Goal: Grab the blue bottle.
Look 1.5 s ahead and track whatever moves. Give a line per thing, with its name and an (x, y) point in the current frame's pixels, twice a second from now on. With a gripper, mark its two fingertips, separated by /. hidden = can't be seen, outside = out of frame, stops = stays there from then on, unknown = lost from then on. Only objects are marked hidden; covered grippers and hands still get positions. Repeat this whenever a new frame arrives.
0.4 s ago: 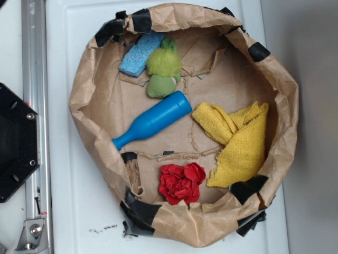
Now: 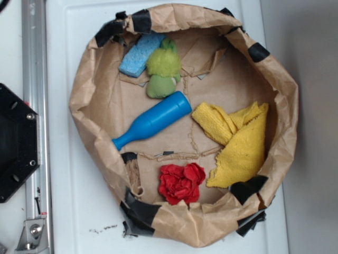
blue plastic bottle: (155, 119) (155, 119) (154, 117) (147, 113)
green plush toy: (163, 70) (163, 70) (166, 69) (183, 65)
robot's right gripper: outside (126, 58)/(149, 114) (156, 76)/(176, 118) (159, 87)/(174, 122)

